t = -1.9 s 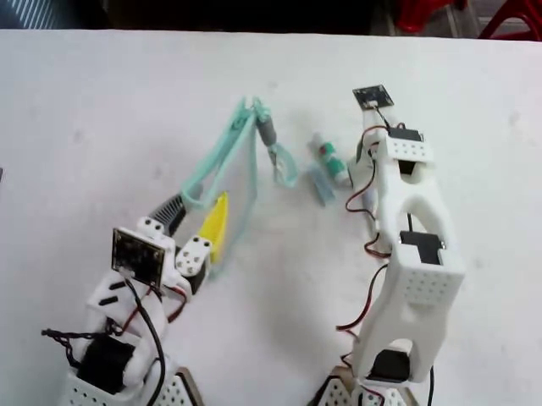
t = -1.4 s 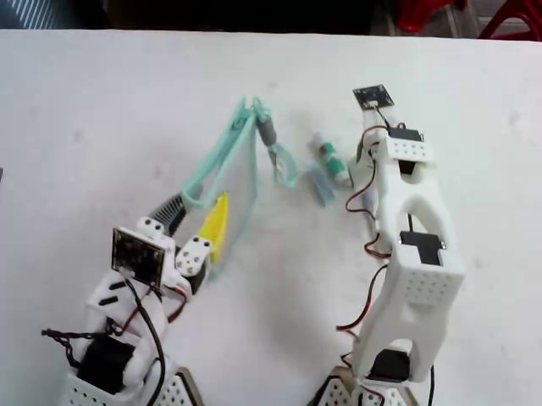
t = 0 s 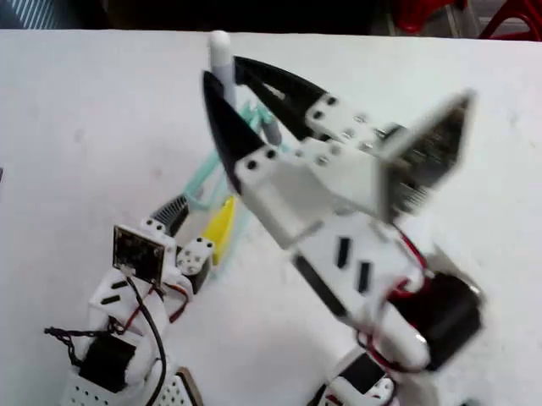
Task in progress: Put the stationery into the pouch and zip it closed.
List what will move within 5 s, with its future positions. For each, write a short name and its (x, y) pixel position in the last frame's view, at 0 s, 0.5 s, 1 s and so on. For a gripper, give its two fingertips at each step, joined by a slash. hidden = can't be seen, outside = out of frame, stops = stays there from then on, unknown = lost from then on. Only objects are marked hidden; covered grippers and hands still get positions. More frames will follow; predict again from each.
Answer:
teal mesh zipper pouch: (227, 189) (227, 189) (227, 189) (228, 189) (228, 189) (227, 189) (224, 188) (218, 185) (213, 184) stops
white marker pen: (224, 78) (183, 86) (211, 128) (235, 133) (226, 177) (223, 196) (225, 200) (224, 205) stops
left gripper: (196, 190)/(234, 195) (196, 190)/(234, 197) (197, 191)/(234, 197) (197, 192)/(235, 198) (197, 191)/(234, 197) (196, 191)/(234, 196) (191, 190)/(229, 193) (183, 189)/(221, 189) (175, 189)/(214, 187) stops
right gripper: (206, 71)/(234, 57) (166, 77)/(186, 66) (195, 116)/(218, 105) (226, 110)/(251, 100) (228, 117)/(265, 97) (243, 112)/(291, 86) (308, 122)/(353, 106) (328, 147)/(366, 141) (299, 178)/(334, 171) (303, 188)/(331, 178) (306, 188)/(322, 181)

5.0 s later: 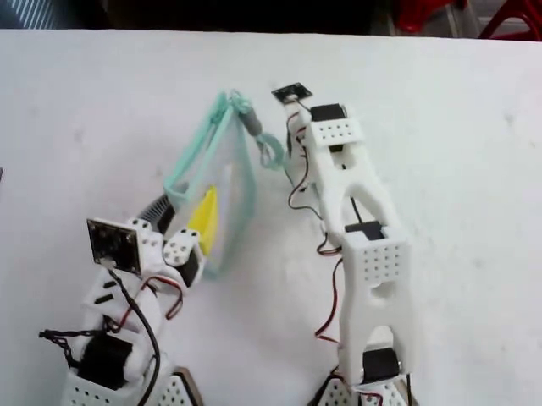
teal mesh zipper pouch: (213, 184) (221, 186) (228, 188) (228, 188) (226, 188) (226, 188) (226, 188) (225, 188) (225, 188) (211, 184) (202, 181)
light blue eraser: hidden hidden hidden (193, 133) (193, 117) (238, 193) (209, 138) (204, 146) (220, 162) (217, 164) (215, 165)
left gripper: (175, 189)/(214, 187) (185, 190)/(226, 191) (196, 191)/(237, 195) (196, 191)/(237, 195) (192, 191)/(233, 195) (192, 191)/(233, 195) (192, 191)/(233, 195) (191, 192)/(230, 196) (191, 192)/(230, 196) (172, 189)/(211, 186) (161, 188)/(200, 180)
right gripper: (306, 188)/(322, 181) (312, 147)/(329, 140) (318, 106)/(337, 99) (167, 132)/(191, 113) (169, 112)/(196, 92) (213, 187)/(240, 166) (190, 128)/(213, 114) (186, 137)/(207, 125) (196, 153)/(229, 130) (268, 111)/(311, 99) (312, 104)/(358, 98)

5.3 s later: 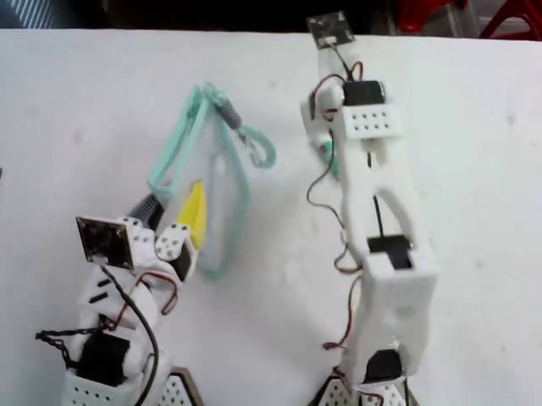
teal mesh zipper pouch: (202, 181) (202, 181) (202, 181) (202, 181) (206, 182) (220, 186) (226, 188) (226, 188) (233, 190) (239, 193) (237, 192)
white marker pen: (215, 210) (215, 210) (215, 210) (215, 210) (218, 210) (227, 213) hidden hidden hidden hidden hidden
green and white glue stick: (331, 156) (330, 157) (327, 158) (323, 161) (324, 161) (338, 15) (247, 124) (188, 137) (193, 135) (232, 152) (235, 146)
left gripper: (162, 188)/(201, 180) (162, 188)/(201, 180) (162, 188)/(201, 180) (162, 188)/(201, 180) (167, 188)/(207, 183) (188, 192)/(230, 195) (194, 194)/(237, 199) (194, 194)/(236, 199) (199, 196)/(239, 204) stops
right gripper: (313, 131)/(354, 124) (314, 155)/(350, 147) (309, 161)/(343, 152) (311, 162)/(335, 155) (319, 129)/(343, 122) (320, 35)/(354, 26) (219, 121)/(250, 99) (166, 134)/(191, 112) (173, 132)/(197, 114) (210, 147)/(241, 131) (214, 141)/(246, 126)

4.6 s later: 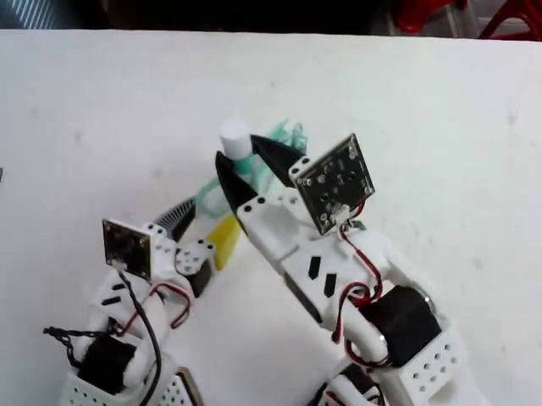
teal mesh zipper pouch: (240, 194) (236, 191) (232, 189) (230, 188) (232, 189) (232, 189) (231, 187) (231, 186) (230, 185) (236, 178) (251, 163)
green and white glue stick: (240, 156) (234, 144) (228, 133) (201, 137) (214, 150) (222, 166) hidden hidden hidden hidden hidden
left gripper: (203, 195)/(242, 206) (199, 194)/(239, 204) (196, 193)/(236, 201) (194, 193)/(234, 200) (195, 193)/(235, 201) (195, 193)/(235, 200) (193, 193)/(235, 198) (193, 193)/(235, 199) (190, 192)/(231, 197) (199, 195)/(239, 200) (183, 195)/(234, 204)
right gripper: (218, 151)/(251, 135) (213, 139)/(245, 124) (207, 127)/(239, 113) (177, 127)/(203, 112) (191, 145)/(222, 130) (200, 164)/(233, 147) (221, 152)/(269, 124) (219, 150)/(278, 124) (199, 156)/(255, 138) (214, 153)/(245, 142) (243, 143)/(254, 136)

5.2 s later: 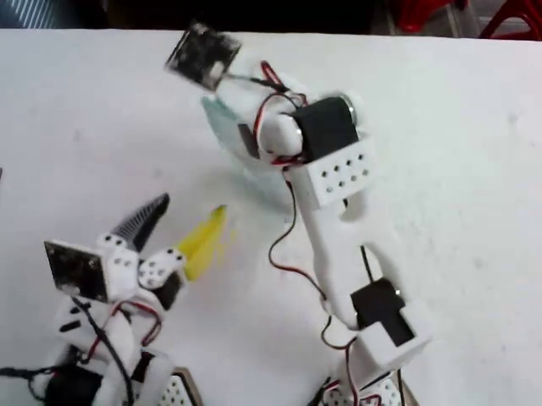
teal mesh zipper pouch: (258, 155) (258, 188) (271, 212) (283, 236) (283, 229) (281, 219) stops
left gripper: (168, 194)/(226, 205) (182, 189)/(238, 211) (205, 209)/(249, 234) (227, 228)/(260, 257) (235, 230)/(256, 252) (238, 229)/(252, 244) (238, 229)/(252, 244) (238, 229)/(252, 244) (242, 230)/(256, 243) (247, 231)/(261, 241) (249, 232)/(263, 240)
right gripper: (252, 138)/(262, 131) (257, 174)/(263, 164) (261, 202)/(267, 191) (265, 229)/(270, 217) (259, 246)/(257, 212) (241, 247)/(240, 192) (232, 235)/(236, 189) (235, 227)/(240, 209) (244, 216)/(249, 206) (253, 206)/(259, 197) (266, 195)/(273, 186)

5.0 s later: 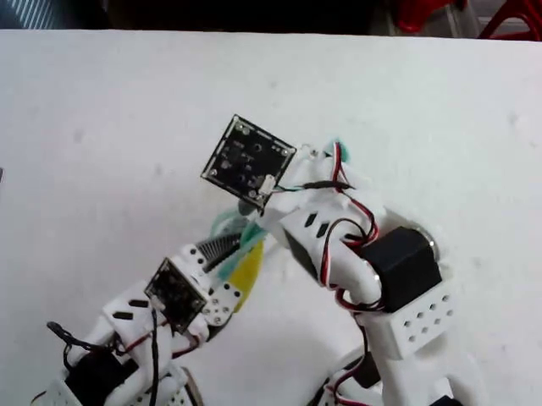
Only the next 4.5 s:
left gripper: (249, 232)/(263, 240) (248, 232)/(262, 239) (250, 229)/(263, 237) (251, 228)/(266, 236) (252, 228)/(268, 236) (246, 223)/(277, 251) (247, 224)/(263, 239) (246, 223)/(260, 234) (244, 223)/(260, 231) (242, 222)/(260, 228)
right gripper: (266, 195)/(273, 186) (290, 171)/(298, 161) (272, 150)/(321, 128) (272, 161)/(318, 142) (272, 173)/(315, 155) (249, 190)/(291, 173) (248, 188)/(273, 177) (254, 174)/(274, 166) (261, 158)/(280, 150) (268, 141)/(285, 134)

